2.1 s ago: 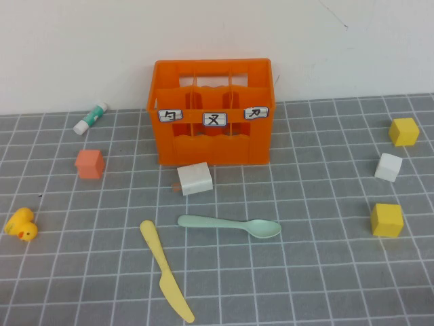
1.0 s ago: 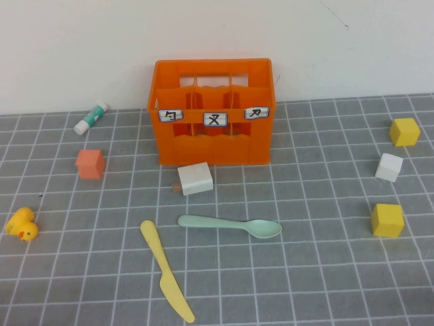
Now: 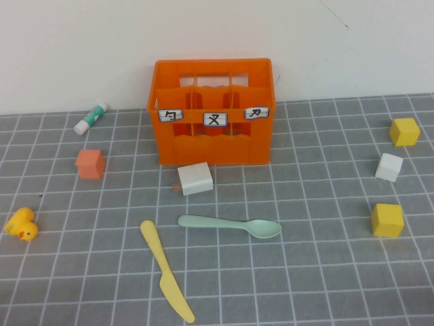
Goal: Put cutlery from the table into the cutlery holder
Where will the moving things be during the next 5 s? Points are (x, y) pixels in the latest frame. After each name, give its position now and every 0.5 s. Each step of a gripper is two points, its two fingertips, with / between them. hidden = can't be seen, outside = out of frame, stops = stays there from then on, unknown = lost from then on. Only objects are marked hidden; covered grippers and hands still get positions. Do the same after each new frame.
robot's left gripper: outside outside outside outside outside outside (90, 190)/(90, 190) (154, 235)/(154, 235) (132, 221)/(132, 221) (148, 222)/(161, 218) (137, 259)/(168, 251)
robot's right gripper: outside outside outside outside outside outside outside outside outside (424, 266)/(424, 266) outside

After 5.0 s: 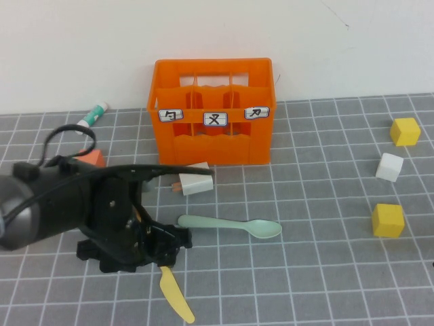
yellow plastic knife: (167, 272) (167, 272) (151, 277) (151, 277) (151, 277) (151, 277) (151, 277) (151, 277) (151, 277) (151, 277) (143, 273)
robot's left gripper: (137, 259)/(168, 251) (135, 259)/(166, 253) (116, 231)/(147, 232) (127, 238)/(154, 235) (130, 241)/(153, 238) (139, 244)/(161, 240) (135, 243)/(157, 239) (133, 243)/(155, 239) (133, 244)/(155, 241) (138, 251)/(157, 251) (147, 246)/(154, 247)

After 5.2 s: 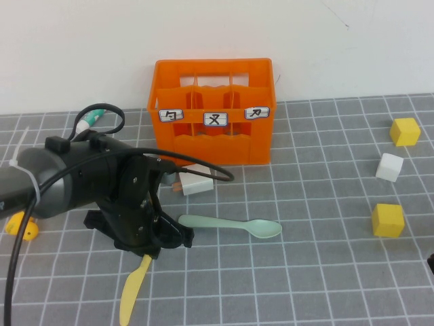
yellow plastic knife: (140, 271) (143, 236) (173, 84) (191, 46) (203, 42) (206, 37) (244, 42) (243, 42) (236, 55) (240, 88) (241, 98)
robot's left gripper: (147, 246)/(154, 247) (146, 206)/(154, 206) (163, 36)/(171, 34) (205, 10)/(213, 11) (189, 23)/(196, 23) (190, 28)/(198, 29) (229, 24)/(236, 25) (228, 26)/(234, 27) (219, 42)/(225, 42) (219, 47)/(244, 50) outside
robot's right gripper: outside outside outside outside outside outside outside outside outside (433, 259)/(433, 259) (428, 268)/(428, 268)

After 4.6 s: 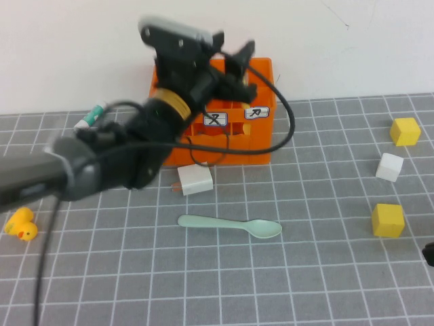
pale green plastic spoon: (233, 225) (233, 225) (233, 225) (233, 225) (233, 225) (233, 225) (228, 219) (204, 186) (162, 115) (130, 20) (126, 7)
robot's left gripper: (216, 35)/(241, 39) outside outside outside outside outside outside stops
robot's right gripper: (433, 260)/(433, 260) (422, 270)/(422, 270) (425, 189)/(425, 189) (289, 185)/(289, 185) (237, 211)/(237, 211) (224, 227)/(220, 200) (224, 236)/(222, 220) (224, 236)/(223, 228) (158, 123)/(160, 114) outside outside

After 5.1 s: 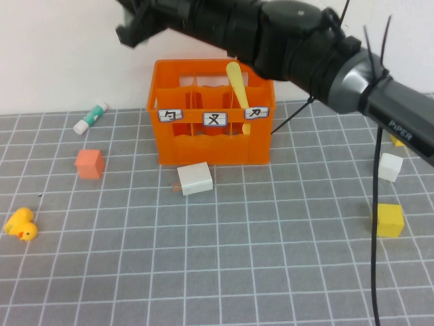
pale green plastic spoon: (125, 7) (132, 39) (149, 68) (163, 100) (169, 109) stops
robot's right gripper: outside (127, 49)/(133, 42) (145, 76)/(150, 70) (143, 80)/(156, 66) (137, 17)/(148, 2) (183, 36)/(183, 36) (353, 122)/(353, 122) outside outside outside outside

